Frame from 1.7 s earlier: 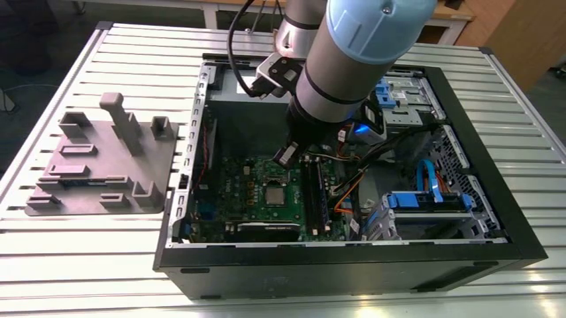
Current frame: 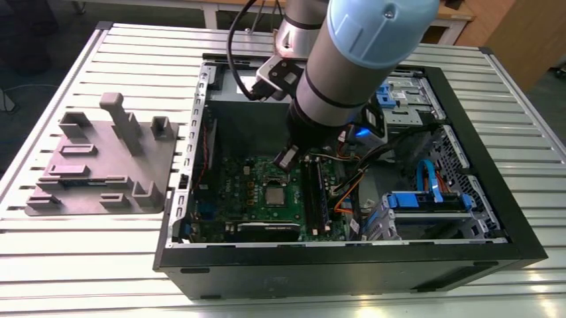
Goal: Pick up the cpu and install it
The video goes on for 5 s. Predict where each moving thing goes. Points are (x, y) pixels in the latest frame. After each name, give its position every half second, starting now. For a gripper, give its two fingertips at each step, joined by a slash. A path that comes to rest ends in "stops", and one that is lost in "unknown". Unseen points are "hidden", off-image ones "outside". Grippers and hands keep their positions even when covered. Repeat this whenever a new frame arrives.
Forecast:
metal CPU socket cover: (275, 177) (275, 178) (275, 179) (275, 180) (275, 190) (275, 198) stops
gripper: (294, 162)/(293, 162) (294, 163)/(293, 163) (294, 164)/(293, 164) (294, 165)/(293, 165) (294, 166)/(293, 166) (294, 166)/(293, 167) (294, 167)/(293, 167) (294, 167)/(293, 167) (293, 168)/(293, 169) (290, 174)/(290, 174) (287, 179)/(287, 179)

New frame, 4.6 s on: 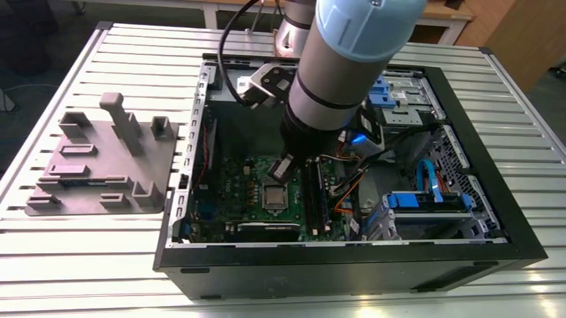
gripper: (290, 175)/(290, 175) (286, 179)/(286, 179) (285, 179)/(285, 179) (282, 181)/(282, 181) (282, 182)/(282, 182) (282, 182)/(282, 183) (282, 182)/(282, 183) (288, 182)/(288, 182) (297, 178)/(297, 178) (300, 171)/(299, 171) (303, 165)/(303, 165)

